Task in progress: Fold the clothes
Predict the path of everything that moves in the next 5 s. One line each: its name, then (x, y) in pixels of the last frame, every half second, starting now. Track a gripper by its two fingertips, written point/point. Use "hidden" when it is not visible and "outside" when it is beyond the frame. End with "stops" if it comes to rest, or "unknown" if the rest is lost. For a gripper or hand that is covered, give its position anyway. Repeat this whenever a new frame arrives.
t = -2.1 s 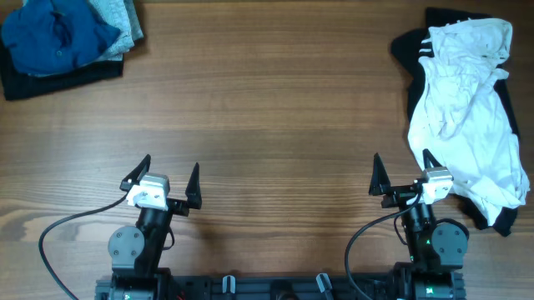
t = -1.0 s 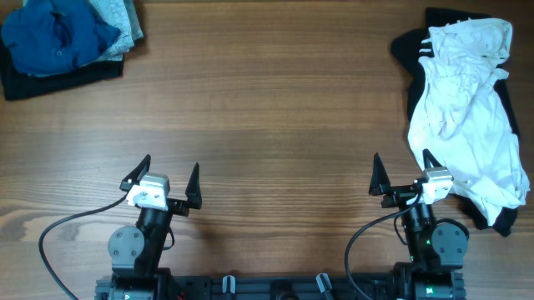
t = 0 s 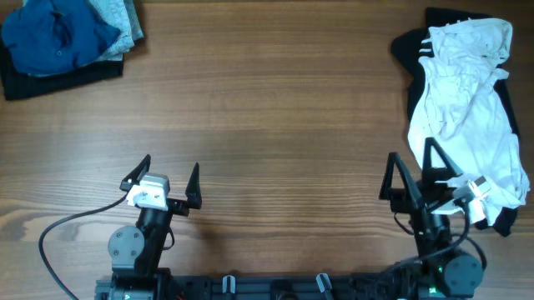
white t-shirt: (467, 122) (467, 122) (467, 122) (467, 122) (467, 122) (467, 122) (467, 121) (465, 119) (443, 112) (390, 113) (327, 128)
robot's right gripper: (395, 152)/(429, 138) (414, 42)/(460, 50) (454, 29)/(496, 42) (448, 50)/(485, 65) (447, 77)/(482, 95) (455, 89)/(467, 94) (456, 89)/(456, 89) (450, 53)/(450, 53) (382, 32)/(382, 32) (276, 52)/(276, 52) (187, 121)/(198, 116)

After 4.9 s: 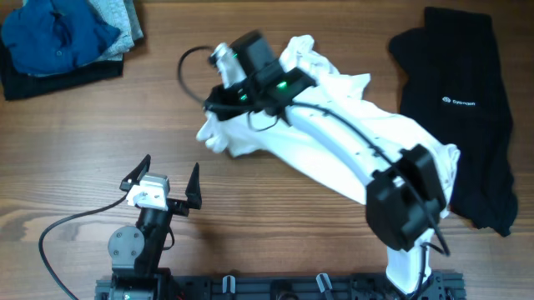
robot's left gripper: (152, 156)/(197, 164) (152, 156)/(197, 164) (152, 156)/(197, 164) (152, 156)/(197, 164) (152, 156)/(197, 164) (152, 156)/(197, 164) (152, 156)/(197, 164) (152, 156)/(197, 164) (152, 156)/(197, 164) (161, 148)/(207, 165) (185, 119)/(224, 136)
robot's right gripper: (201, 111)/(203, 110) (254, 54)/(280, 50) (326, 66)/(351, 66) (338, 84)/(362, 85) (345, 87)/(353, 87) (335, 45)/(335, 45) outside outside outside/(442, 15) (415, 23)/(463, 50) (420, 23)/(468, 51)

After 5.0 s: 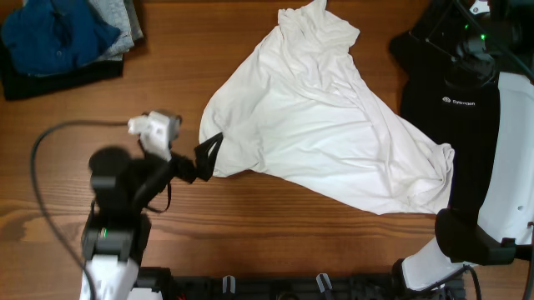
white t-shirt: (320, 123) (320, 123) (320, 123) (320, 123) (320, 123) (320, 123) (309, 124) (254, 135) (229, 142) stops
robot's left gripper: (185, 119)/(224, 136) (182, 128)/(217, 121) (175, 133)/(210, 122) (179, 154)/(213, 140) (191, 160)/(217, 150) (198, 158)/(206, 155) (183, 138)/(183, 138) (98, 186)/(98, 186) (98, 209)/(99, 169) stops
robot's right gripper: (420, 23)/(468, 51) (419, 17)/(466, 46) (411, 28)/(457, 54) (406, 23)/(452, 49) (404, 28)/(450, 54) (402, 29)/(448, 55) (381, 34)/(426, 57) (335, 55)/(380, 66) (295, 98)/(338, 94) (304, 170)/(348, 165) (296, 205)/(331, 202)

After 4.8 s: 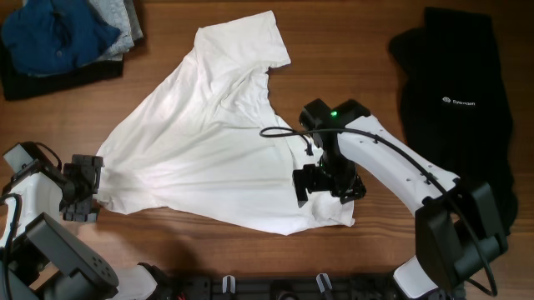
robot's right gripper: (301, 205)/(340, 202) (295, 211)/(329, 209) (300, 214)/(323, 214) (301, 214)/(314, 214) (316, 197)/(316, 197) (359, 117)/(361, 118) (293, 198)/(322, 196) (299, 218)/(321, 216) (313, 214)/(313, 214) (339, 102)/(339, 102) (310, 181)/(327, 184)

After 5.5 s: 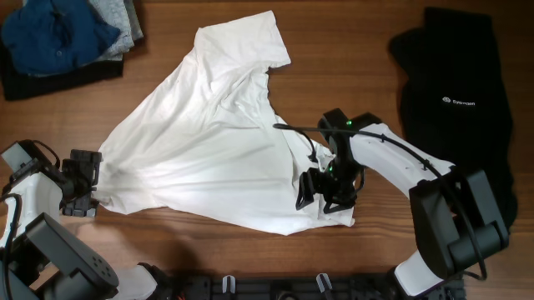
white t-shirt: (229, 142) (229, 142) (229, 142) (234, 139) (245, 135) stops
robot's left gripper: (94, 200)/(99, 161) (94, 200)/(99, 161) (94, 200)/(99, 161) (94, 200)/(99, 161) (95, 200)/(100, 161) (115, 172)/(124, 136) (107, 164)/(124, 129) (103, 171)/(122, 136) (98, 176)/(119, 141) (104, 184)/(124, 149) (102, 185)/(122, 150)
robot's right gripper: (298, 208)/(323, 212) (299, 209)/(306, 211) (297, 206)/(297, 206) (314, 101)/(314, 101) (392, 26)/(392, 26) (405, 43)/(409, 56) (431, 41)/(452, 65) (360, 109)/(392, 121) (323, 200)/(355, 206) (318, 212)/(354, 220) (333, 220)/(341, 223)

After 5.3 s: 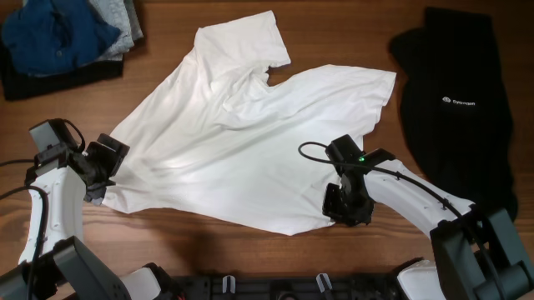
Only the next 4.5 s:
white t-shirt: (249, 136) (254, 130) (255, 128) (255, 129) (254, 130) (252, 130) (255, 120) (258, 112) (260, 110) (264, 107)
robot's left gripper: (102, 185)/(122, 150) (102, 186)/(123, 153) (121, 195)/(143, 162) (137, 192)/(147, 179) (148, 201)/(148, 201) (130, 181)/(130, 181) (116, 138)/(116, 138) (161, 103)/(161, 103) (151, 108)/(151, 108) (146, 100)/(146, 100)
robot's right gripper: (334, 220)/(335, 220) (370, 186)/(370, 187) (375, 179)/(375, 179) (373, 176)/(374, 176) (364, 184)/(365, 184) (370, 181)/(371, 181) (368, 160)/(369, 161) (368, 162)/(369, 162) (391, 157)/(392, 157) (391, 141)/(391, 142)

